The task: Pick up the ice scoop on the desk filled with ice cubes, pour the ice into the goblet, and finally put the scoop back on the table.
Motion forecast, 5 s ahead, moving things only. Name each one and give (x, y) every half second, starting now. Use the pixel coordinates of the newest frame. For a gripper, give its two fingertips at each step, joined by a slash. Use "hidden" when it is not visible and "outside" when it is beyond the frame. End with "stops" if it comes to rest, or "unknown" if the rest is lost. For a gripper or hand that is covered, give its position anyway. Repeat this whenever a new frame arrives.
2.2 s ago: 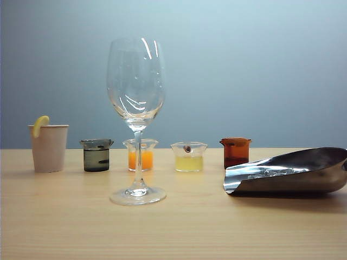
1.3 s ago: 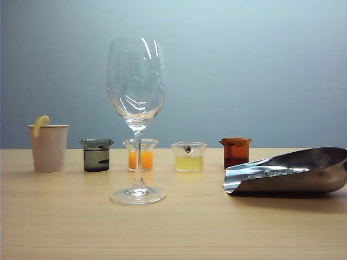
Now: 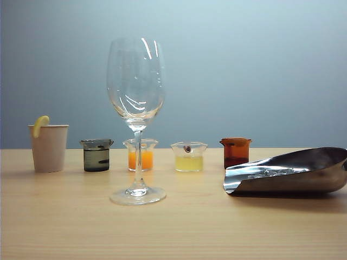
metal ice scoop: (294, 173) (294, 173) (294, 173) (294, 173) (293, 171) (292, 170) (287, 153) (270, 107) (245, 61) (223, 35) (209, 28)
robot's right gripper: outside outside outside outside (343, 127)/outside outside outside (329, 100)/(331, 106) (293, 64)/(294, 69) (254, 39)/(256, 45) (246, 32)/(248, 37)

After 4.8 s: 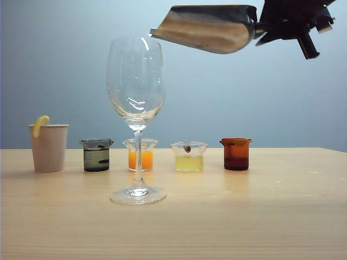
metal ice scoop: (212, 28) (203, 28) (204, 30) (207, 23) (202, 27) (203, 27) (208, 26) (239, 25) (290, 59) (343, 111) (341, 134)
clear ice cubes: hidden hidden hidden hidden (152, 42) (137, 95) (136, 98) stops
robot's right gripper: (252, 38)/(254, 43) (241, 34)/(243, 39) (241, 33)/(243, 38) (243, 23)/(246, 28) (237, 24)/(240, 29) (237, 25)/(240, 30) (240, 24)/(243, 29) (264, 26)/(267, 31) outside outside outside

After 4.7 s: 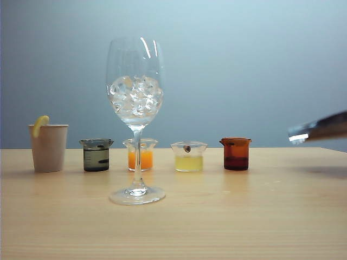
metal ice scoop: (342, 126) (341, 139) (341, 151) (340, 156) stops
robot's left gripper: outside outside outside outside outside outside outside outside (44, 52)/(44, 52) (44, 86)/(44, 86) (35, 81)/(35, 81)
robot's right gripper: outside outside outside outside outside outside outside (309, 6)/(312, 7) (331, 76)/(333, 77) (341, 120)/(344, 121) outside

